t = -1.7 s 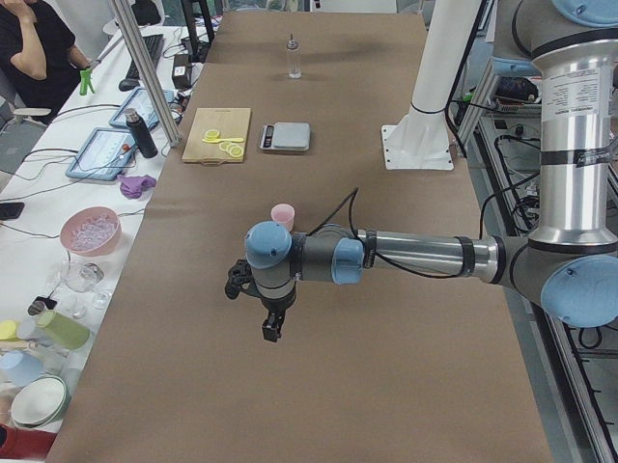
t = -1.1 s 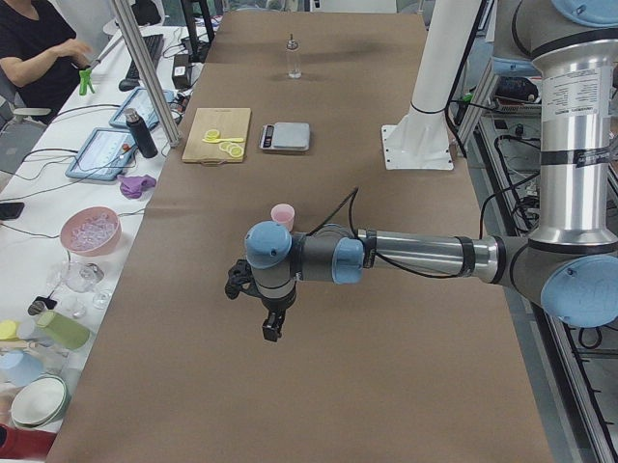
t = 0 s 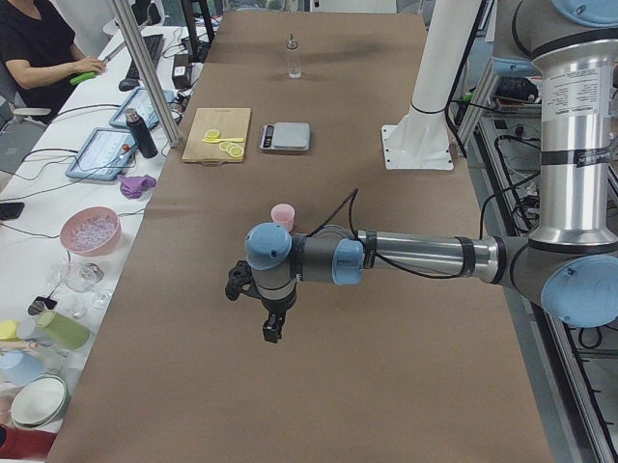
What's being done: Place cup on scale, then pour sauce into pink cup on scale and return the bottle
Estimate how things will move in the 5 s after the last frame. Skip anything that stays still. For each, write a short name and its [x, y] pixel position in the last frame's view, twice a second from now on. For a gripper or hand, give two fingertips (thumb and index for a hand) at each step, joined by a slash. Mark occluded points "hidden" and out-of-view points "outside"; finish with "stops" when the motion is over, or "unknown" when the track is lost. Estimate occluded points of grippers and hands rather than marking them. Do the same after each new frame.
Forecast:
hand on the left: [98, 64]/[104, 67] [107, 74]/[114, 77] [116, 84]/[123, 87] [117, 85]/[125, 89] [117, 85]/[125, 89] [116, 84]/[125, 89] [118, 85]/[126, 90] [118, 85]/[127, 90] [118, 85]/[127, 90] [114, 83]/[123, 88] [105, 77]/[113, 82]
hand on the right: [95, 62]/[101, 65] [92, 64]/[98, 67] [89, 66]/[94, 70] [91, 60]/[96, 64] [94, 51]/[101, 55] [97, 43]/[105, 46] [140, 42]/[150, 42] [146, 41]/[156, 41] [146, 41]/[156, 41] [139, 44]/[148, 45] [118, 53]/[127, 54]
robot's left gripper: [278, 336]/[289, 303] [277, 336]/[289, 303] [277, 336]/[289, 303] [275, 334]/[287, 301] [273, 330]/[286, 298] [263, 305]/[275, 274] [266, 246]/[267, 218] [275, 219]/[272, 196] [279, 228]/[277, 206] [284, 232]/[283, 211] [286, 232]/[285, 219]

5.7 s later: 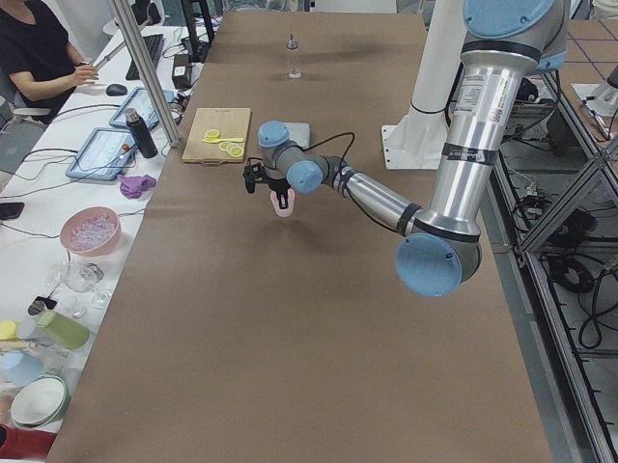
pink cup: [283, 202] [282, 150] [283, 128] [286, 125] [288, 122] stops
hand on the left: [91, 69]/[99, 74] [80, 74]/[88, 79] [79, 76]/[87, 80] [84, 74]/[91, 78] [89, 73]/[95, 76] [89, 70]/[95, 73] [89, 68]/[95, 71] [89, 67]/[95, 70] [90, 66]/[96, 69] [94, 70]/[101, 73] [99, 74]/[107, 79]
robot's left gripper: [285, 209]/[285, 208] [280, 152]/[280, 151] [291, 121]/[291, 121] [289, 119]/[289, 119] [294, 124]/[293, 123] [295, 126]/[294, 125] [298, 126]/[292, 120] [299, 123]/[288, 108] [297, 123]/[286, 107] [288, 134]/[281, 116] [282, 166]/[282, 147]
robot's right gripper: [314, 6]/outside [314, 6]/outside [313, 6]/outside [311, 6]/outside [311, 6]/outside [311, 6]/outside [311, 5]/outside [308, 1]/outside outside outside [310, 17]/[306, 11]

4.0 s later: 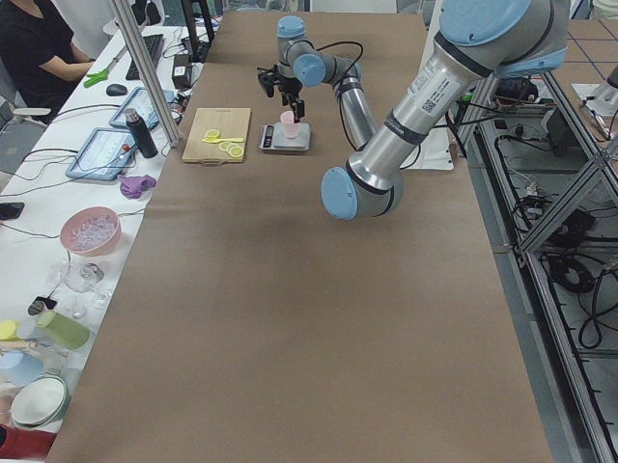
hand on the left: [90, 66]/[96, 68] [95, 70]/[101, 74] [99, 75]/[107, 80] [104, 79]/[113, 84] [109, 81]/[118, 86] [114, 83]/[122, 88] stops
hand on the right: [89, 63]/[95, 63] [87, 66]/[92, 68] [86, 69]/[89, 72] [84, 71]/[86, 76] [79, 67]/[82, 73] [75, 64]/[77, 70] [76, 60]/[79, 67] [113, 56]/[120, 61] [123, 54]/[131, 59] stops
robot's left gripper: [296, 123]/[286, 107] [288, 136]/[281, 118] [282, 168]/[282, 149] [279, 177]/[280, 158] stops
robot's right gripper: outside outside [311, 19]/[307, 13] [316, 34]/[310, 28] [315, 45]/[309, 38] [309, 50]/[303, 43] [307, 57]/[302, 49] [303, 60]/[299, 52] [300, 61]/[295, 52] [297, 62]/[293, 53] [295, 63]/[292, 56]

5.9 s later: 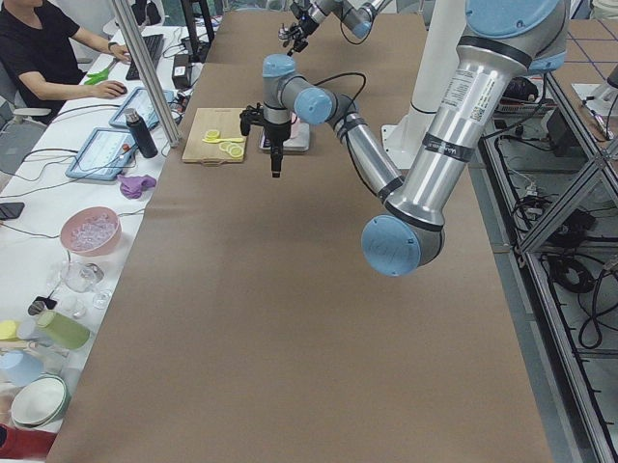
clear glass sauce bottle: [288, 47] [285, 57] [285, 65] [287, 73] [284, 76] [281, 79] [279, 83] stops
robot's left gripper: [276, 177]/[277, 159] [273, 179]/[275, 161] [263, 188]/[266, 170] [261, 195]/[267, 178] [262, 205]/[269, 187] [263, 211]/[269, 193] [262, 216]/[268, 199] stops
robot's right gripper: [288, 54]/[284, 46] [281, 57]/[276, 46] [288, 75]/[282, 61] [289, 77]/[282, 63] [286, 86]/[279, 72] [285, 91]/[279, 77] [281, 88]/[275, 76] [279, 86]/[273, 76] [278, 85]/[273, 76] [277, 82]/[272, 73] [276, 80]/[272, 72]

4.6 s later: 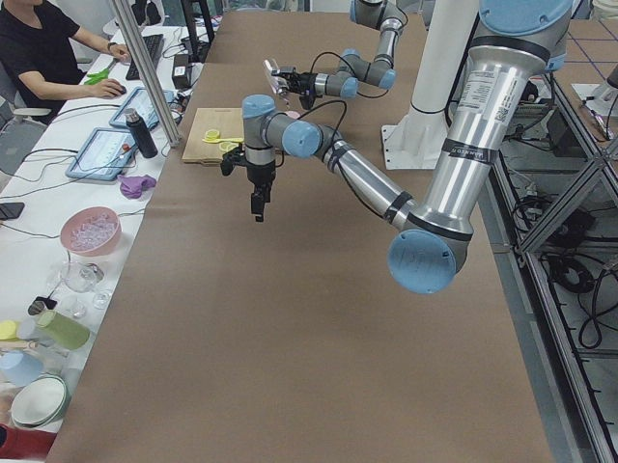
clear glass sauce bottle: [276, 80] [275, 78] [276, 79] [276, 79] [277, 80] [279, 84] [276, 74] [273, 65] stops
hand on the right: [123, 55]/[130, 60] [123, 55]/[130, 60] [131, 47]/[139, 50] [140, 38]/[149, 38] [148, 30]/[158, 28] [148, 35]/[157, 34] stops
robot's left gripper: [260, 221]/[267, 203] [259, 220]/[266, 203] [259, 221]/[266, 203] [258, 220]/[265, 202] [258, 221]/[265, 203] [258, 221]/[265, 203] [256, 217]/[264, 199] [253, 213]/[261, 195] stops
robot's right gripper: [277, 82]/[272, 73] [276, 80]/[272, 71] [277, 80]/[272, 71] [277, 80]/[272, 71] [278, 85]/[274, 74] [280, 91]/[275, 78] [279, 81]/[273, 66] [275, 71]/[270, 58] [271, 68]/[269, 58] [272, 71]/[271, 62] [273, 74]/[273, 66]

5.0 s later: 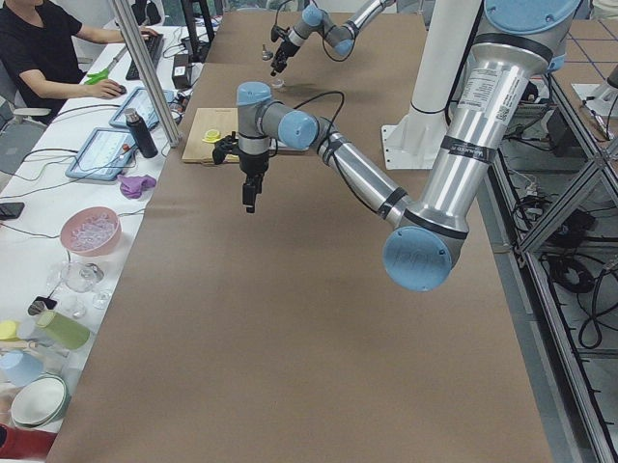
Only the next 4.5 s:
robot's left gripper: [251, 212]/[258, 194] [251, 212]/[258, 194] [251, 212]/[258, 194] [251, 212]/[258, 194] [252, 213]/[259, 195] [252, 211]/[260, 193] [244, 237]/[255, 214] [249, 317]/[260, 284] [255, 356]/[266, 320] [254, 359]/[266, 323]
robot's right gripper: [273, 74]/[273, 66] [273, 76]/[273, 67] [276, 75]/[276, 63] [291, 65]/[290, 54] [304, 47]/[302, 38] [304, 22]/[302, 14] [308, 20]/[307, 11] [304, 16]/[307, 11] [305, 12]/[308, 7] [310, 2]/outside

